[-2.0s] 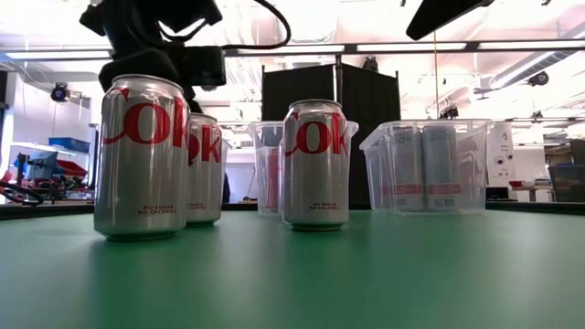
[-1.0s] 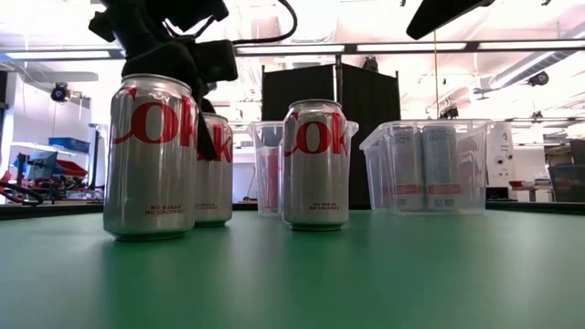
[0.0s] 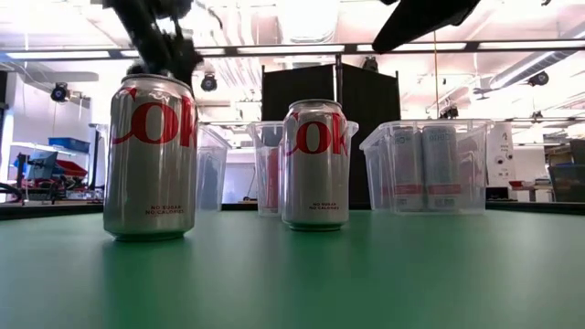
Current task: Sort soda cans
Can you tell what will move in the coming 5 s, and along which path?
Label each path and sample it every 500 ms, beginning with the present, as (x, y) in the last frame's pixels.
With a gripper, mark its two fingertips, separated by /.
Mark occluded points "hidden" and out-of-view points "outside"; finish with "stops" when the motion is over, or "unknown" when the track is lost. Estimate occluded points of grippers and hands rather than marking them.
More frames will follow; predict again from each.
silver Diet Coke can: (151, 157) (151, 157) (151, 157) (151, 157) (151, 157) (151, 157) (151, 157) (151, 157) (152, 157) (156, 143) (180, 77)
left gripper: (177, 114)/(175, 117) (181, 163)/(185, 163) (177, 170)/(185, 170) (175, 162)/(188, 163) (193, 133)/(198, 140) (224, 89)/(213, 104) (105, 0)/(168, 37) (143, 48)/(173, 84) (151, 101)/(175, 117) (152, 111)/(180, 114) (181, 56)/(185, 65)
right gripper: (373, 46)/(379, 52) (373, 48)/(380, 55) (388, 75)/(396, 81) (383, 68)/(389, 74) (381, 67)/(387, 73) (382, 70)/(388, 77) (386, 75)/(393, 81) stops

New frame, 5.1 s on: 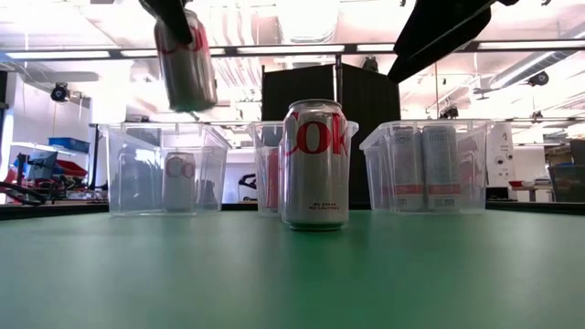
silver Diet Coke can: (186, 61) (170, 113) (160, 160) (159, 175) stops
silver Diet Coke can: (315, 165) (315, 165) (315, 165) (315, 165) (315, 165) (315, 165) (315, 165) (315, 165) (312, 165) (304, 165) (293, 165)
left gripper: (188, 42)/(186, 53) (176, 103)/(172, 106) (169, 148)/(166, 148) (171, 162)/(169, 162) (170, 162)/(171, 162) (170, 162)/(174, 163) (210, 73)/(206, 93) (232, 80)/(215, 88) (270, 127)/(255, 132) (296, 148)/(282, 156) (292, 126)/(276, 134)
right gripper: (388, 77)/(395, 83) (388, 77)/(395, 83) (389, 80)/(397, 87) (390, 83)/(398, 91) (390, 84)/(398, 91) (390, 84)/(398, 91) (383, 81)/(390, 90) (358, 131)/(364, 139) (346, 152)/(353, 159) (335, 155)/(343, 162) (321, 147)/(328, 156)

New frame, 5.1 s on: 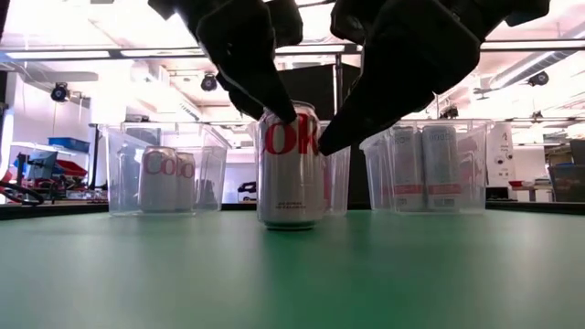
silver Diet Coke can: (291, 165) (286, 166) (282, 166) (231, 109) (190, 77) (192, 124) (185, 143) (180, 156) (182, 161) (185, 177) (178, 177)
left gripper: (292, 122)/(274, 130) (297, 139)/(279, 142) (303, 145)/(280, 146) (247, 94)/(228, 97) (203, 67)/(189, 71) (204, 117)/(190, 117) (198, 137)/(185, 137) (193, 151)/(181, 149) (196, 155)/(182, 152) (200, 153)/(187, 147) (214, 110)/(206, 116)
right gripper: (318, 145)/(325, 154) (314, 145)/(322, 155) (315, 147)/(324, 157) (323, 149)/(331, 157) (330, 150)/(336, 157) (329, 150)/(335, 158) (329, 151)/(335, 158) (329, 151)/(335, 158) (329, 151)/(335, 158) (329, 151)/(335, 158) (344, 139)/(350, 146)

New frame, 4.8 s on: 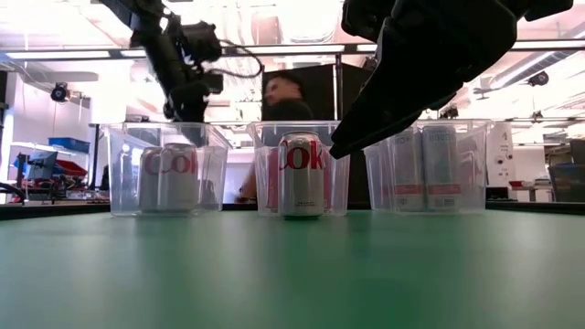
silver Diet Coke can: (302, 175) (302, 175) (302, 175) (303, 175) (299, 175) (292, 175) (285, 174) (283, 174) (274, 167) (229, 66) (199, 97)
left gripper: (203, 147)/(190, 142) (229, 54)/(230, 79) (250, 102)/(250, 125) (278, 151)/(268, 158) (285, 172)/(277, 170) (281, 171)/(278, 168) (290, 160)/(271, 156) (292, 158)/(270, 154) (282, 149)/(259, 148) (232, 43)/(215, 58) (207, 89)/(190, 90)
right gripper: (329, 151)/(335, 158) (366, 122)/(371, 128) (324, 171)/(328, 175) (312, 170)/(317, 174) (305, 172)/(310, 176) (302, 177)/(308, 182) (296, 169)/(301, 174) (294, 167)/(300, 172) (306, 153)/(313, 158) (349, 102)/(356, 110) (354, 134)/(359, 141)

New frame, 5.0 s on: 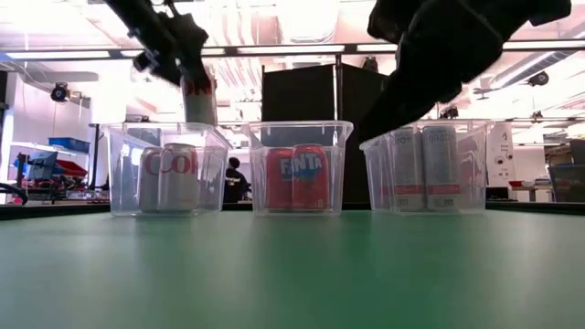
silver Diet Coke can: (178, 177) (178, 177) (178, 177) (177, 177) (168, 177) stops
silver Diet Coke can: (199, 97) (206, 129) (202, 155) (199, 175) (200, 180) stops
left gripper: (207, 89)/(190, 90) (216, 120)/(199, 120) (211, 147)/(196, 146) (207, 167)/(192, 165) (210, 169)/(190, 167) (218, 118)/(203, 118) (229, 55)/(219, 56) (232, 18)/(227, 21) (231, 32)/(228, 36) (215, 52)/(212, 55) (199, 69)/(197, 73)
right gripper: (354, 134)/(359, 141) (359, 151)/(365, 158) (360, 150)/(365, 158) (361, 149)/(367, 157) (361, 149)/(367, 157) (346, 113)/(351, 120) (327, 67)/(331, 73) (352, 40)/(355, 45) (429, 47)/(419, 64) (455, 50)/(436, 75) (459, 63)/(451, 74)

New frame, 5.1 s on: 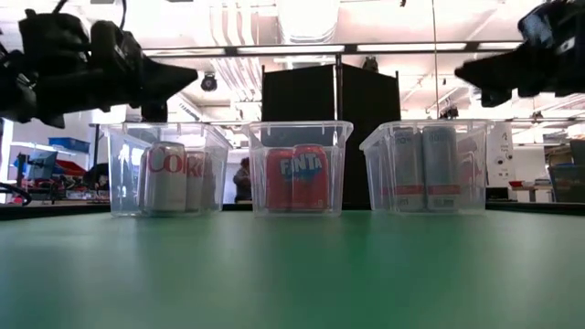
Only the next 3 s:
left gripper: (197, 73)/(196, 77) (198, 76)/(197, 80) (191, 71)/(190, 75) (163, 74)/(162, 77) (139, 85)/(137, 88) (141, 104)/(140, 107) (143, 114)/(141, 118)
right gripper: (456, 69)/(454, 73) (452, 90)/(451, 94) (443, 112)/(441, 116) (449, 124)/(450, 129) stops

